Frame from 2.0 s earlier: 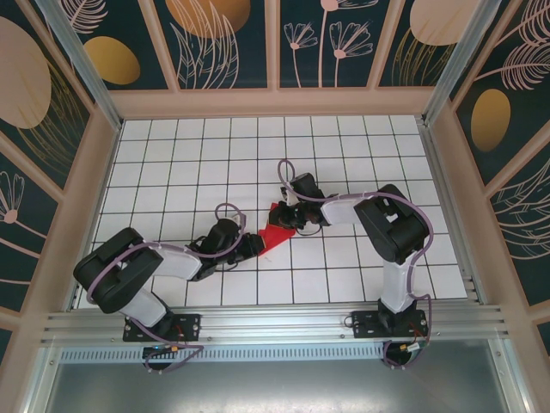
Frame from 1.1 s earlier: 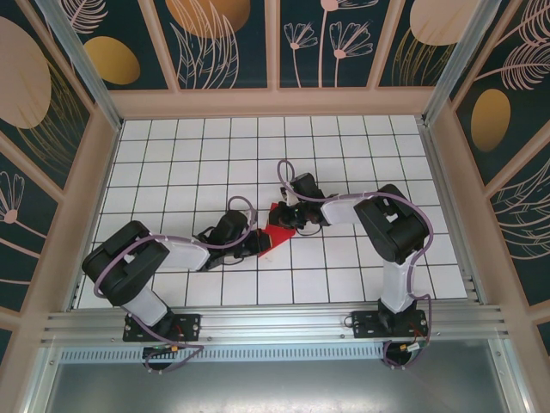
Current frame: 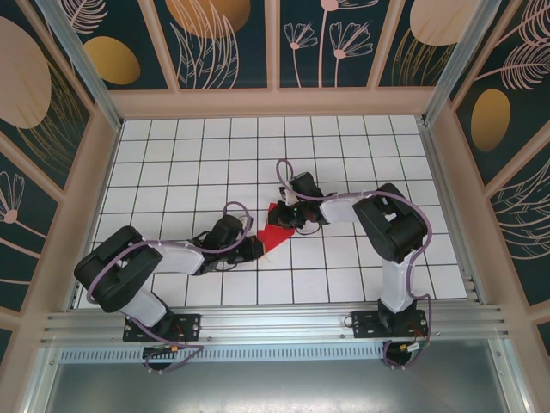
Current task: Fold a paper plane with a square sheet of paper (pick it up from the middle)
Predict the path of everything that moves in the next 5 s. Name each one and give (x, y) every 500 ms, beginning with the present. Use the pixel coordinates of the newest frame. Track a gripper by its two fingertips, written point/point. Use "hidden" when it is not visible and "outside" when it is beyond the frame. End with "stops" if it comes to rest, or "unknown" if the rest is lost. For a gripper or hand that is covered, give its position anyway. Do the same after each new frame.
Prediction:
robot's left gripper: (263, 251)/(263, 251) (251, 258)/(252, 258) (270, 237)/(271, 237) (269, 242)/(269, 242) stops
robot's right gripper: (269, 222)/(270, 223) (269, 222)/(270, 223) (268, 222)/(270, 223) (268, 222)/(270, 223) (275, 212)/(278, 213) (267, 229)/(269, 230) (270, 229)/(272, 230) (277, 218)/(279, 218) (287, 202)/(289, 203) (294, 189)/(297, 190) (274, 221)/(277, 222)

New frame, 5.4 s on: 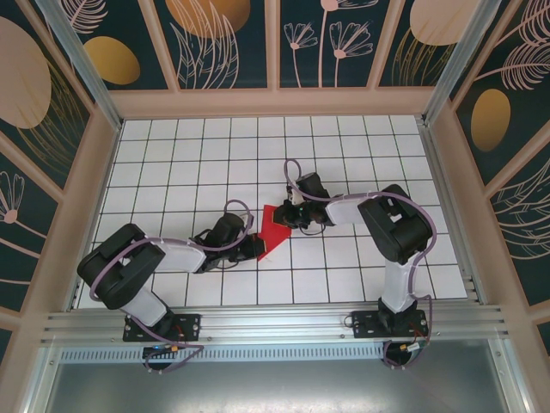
robot's left gripper: (264, 249)/(264, 249) (259, 254)/(259, 254) (250, 253)/(250, 253) (266, 256)/(266, 256) (261, 264)/(261, 264) (265, 229)/(267, 228) (264, 232)/(265, 232) (263, 234)/(263, 234) (263, 239)/(264, 238) (262, 230)/(264, 230) (260, 239)/(261, 239)
robot's right gripper: (274, 220)/(276, 221) (273, 220)/(275, 221) (273, 220)/(275, 220) (273, 220)/(275, 221) (273, 220)/(275, 221) (273, 206)/(280, 209) (290, 220)/(300, 224) (283, 222)/(293, 226) (282, 223)/(291, 227) (282, 226)/(292, 231) (281, 227)/(290, 232)

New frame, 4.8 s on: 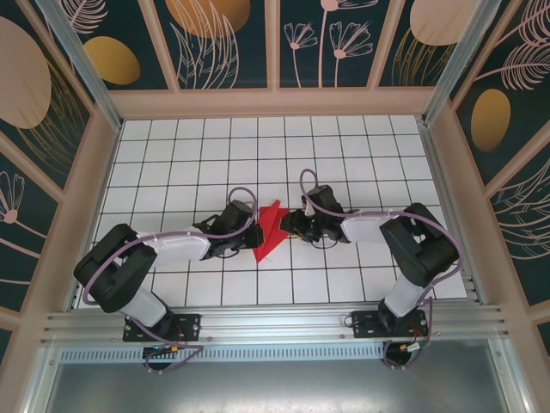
red paper: (270, 230) (269, 232) (270, 232) (270, 233) (271, 233) (271, 233) (270, 234) (269, 235) (268, 236) (278, 233) (302, 226)
robot's left gripper: (260, 236)/(261, 236) (260, 242)/(261, 242) (262, 242)/(263, 242) (263, 243)/(264, 243) (264, 243)/(265, 243) (264, 243)/(265, 243) (266, 244)/(267, 244) (267, 247)/(268, 246) (268, 248)/(269, 248) (267, 244)/(270, 243) (235, 221)/(243, 219)
robot's right gripper: (281, 227)/(291, 232) (279, 227)/(288, 232) (279, 226)/(289, 232) (275, 231)/(285, 236) (282, 228)/(292, 233) (278, 233)/(288, 238) (272, 229)/(282, 234) (270, 232)/(277, 236) (269, 233)/(274, 235) (273, 231)/(274, 231) (313, 195)/(314, 195)

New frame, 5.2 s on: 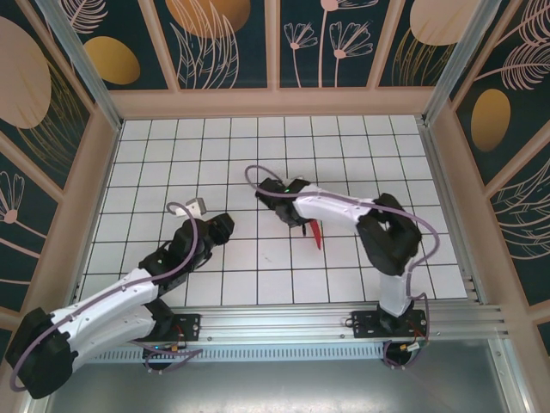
red paper: (312, 224) (290, 228) (286, 229) (286, 230) (288, 231) (288, 231) (289, 231) (290, 231) stops
robot's left gripper: (221, 220)/(229, 217) (208, 224)/(218, 219) (233, 235)/(243, 231) (250, 237)/(260, 233) (257, 237)/(269, 232) (264, 238)/(276, 232) (273, 235)/(281, 230) (282, 231)/(283, 230) (281, 227)/(281, 227) stops
robot's right gripper: (310, 211)/(312, 210) (269, 228)/(285, 222) (293, 228)/(295, 229) (291, 231)/(292, 231) (299, 236)/(300, 236) (299, 236)/(300, 236) (299, 236)/(300, 236) (298, 235)/(300, 236) (300, 225)/(308, 225) (291, 249)/(301, 242) (292, 243)/(297, 239)

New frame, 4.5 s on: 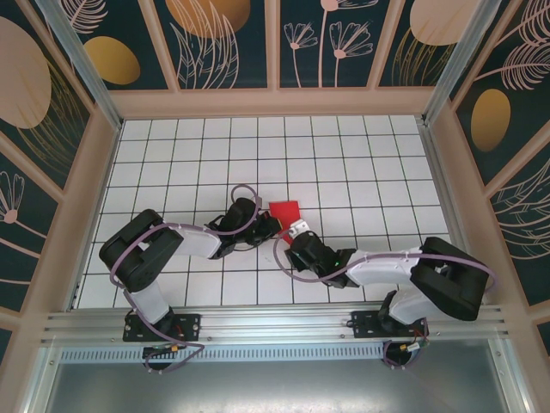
robot's left gripper: (281, 227)/(281, 227) (281, 227)/(281, 227) (280, 227)/(281, 227) (261, 213)/(271, 207) (261, 219)/(271, 214) (278, 223)/(286, 219) (287, 226)/(296, 222) (289, 225)/(297, 221) (289, 225)/(297, 222) (290, 224)/(299, 220) (297, 224)/(306, 221)
robot's right gripper: (291, 249)/(301, 242) (292, 243)/(297, 239) (293, 242)/(293, 242) (295, 239)/(295, 239) (293, 241)/(293, 241) (294, 241)/(294, 241) (294, 241)/(294, 241) (292, 241)/(295, 242) (299, 243)/(299, 243) (301, 245)/(301, 245) (303, 245)/(303, 245)

